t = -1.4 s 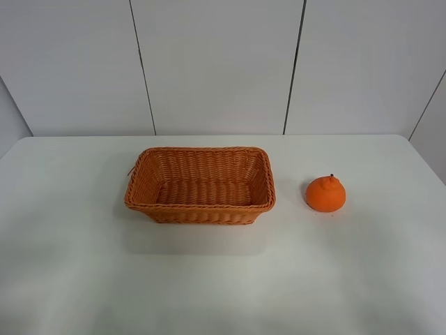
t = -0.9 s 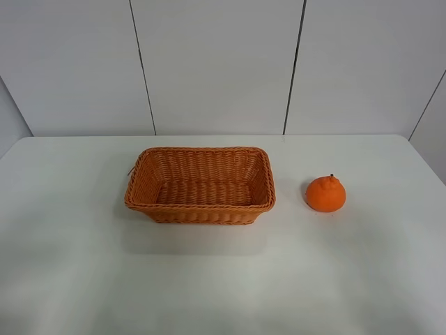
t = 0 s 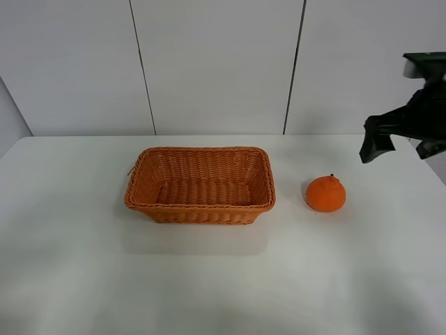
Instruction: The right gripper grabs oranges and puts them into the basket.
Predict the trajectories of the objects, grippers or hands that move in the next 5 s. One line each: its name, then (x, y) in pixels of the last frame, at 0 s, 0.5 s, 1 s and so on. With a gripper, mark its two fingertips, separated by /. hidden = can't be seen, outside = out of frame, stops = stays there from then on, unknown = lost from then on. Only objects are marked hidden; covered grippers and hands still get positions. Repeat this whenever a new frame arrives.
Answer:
orange with knobby top: (325, 193) (325, 193) (325, 193) (332, 176) (339, 159) (345, 142) (280, 127) (212, 160) (197, 180) (192, 183) (190, 184)
black robot gripper: (364, 163)/(422, 158) (317, 167)/(361, 162) (306, 185)/(347, 181) (317, 170)/(351, 164) (328, 155)/(355, 148) (340, 139)/(359, 131) (275, 125)/(293, 116) (207, 158)/(222, 151) (182, 174)/(212, 165) (200, 136)/(236, 124) (275, 112)/(311, 106)

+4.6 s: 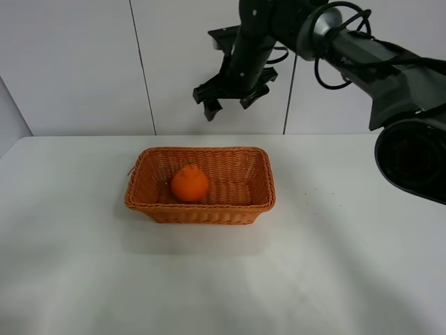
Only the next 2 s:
black robot gripper: (209, 120)/(245, 108) (300, 110)/(336, 105) (351, 152)/(383, 149) (391, 208)/(419, 204) (422, 250)/(445, 246)

